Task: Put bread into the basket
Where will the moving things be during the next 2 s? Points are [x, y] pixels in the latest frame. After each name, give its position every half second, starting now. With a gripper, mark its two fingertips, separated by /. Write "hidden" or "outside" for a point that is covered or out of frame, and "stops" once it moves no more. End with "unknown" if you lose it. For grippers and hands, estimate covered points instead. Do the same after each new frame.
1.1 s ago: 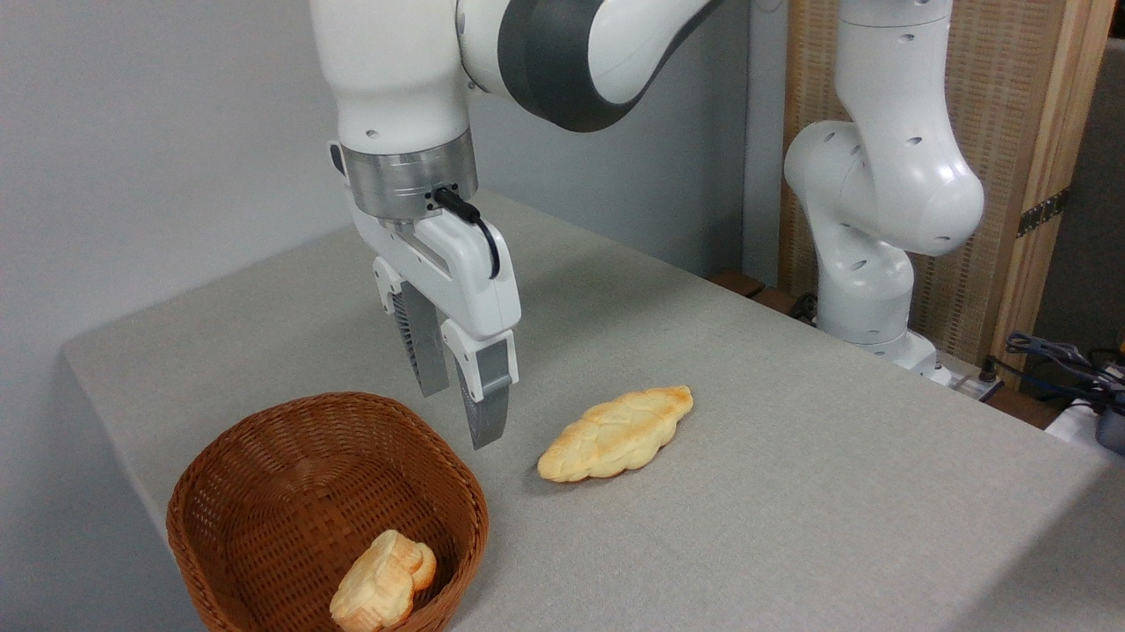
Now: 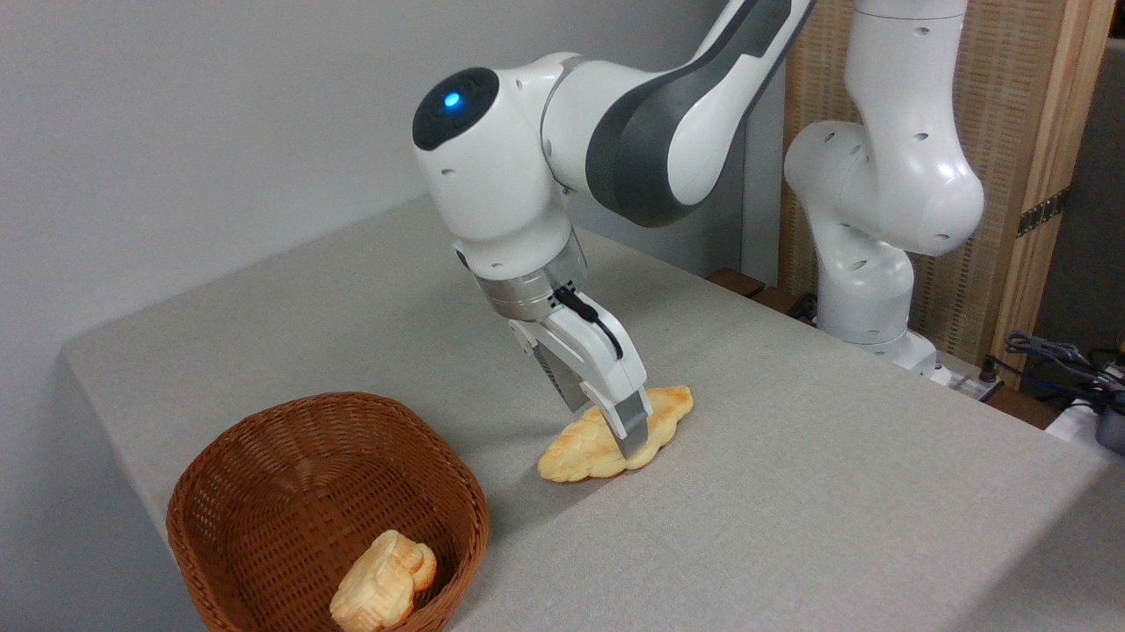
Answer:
long braided bread: [615, 434] [615, 434] [589, 427] [475, 427] [362, 441]
robot gripper: [582, 413]/[635, 453] [591, 418]/[638, 454] [575, 416]/[608, 440] [468, 413]/[502, 438] [357, 425]/[397, 455]

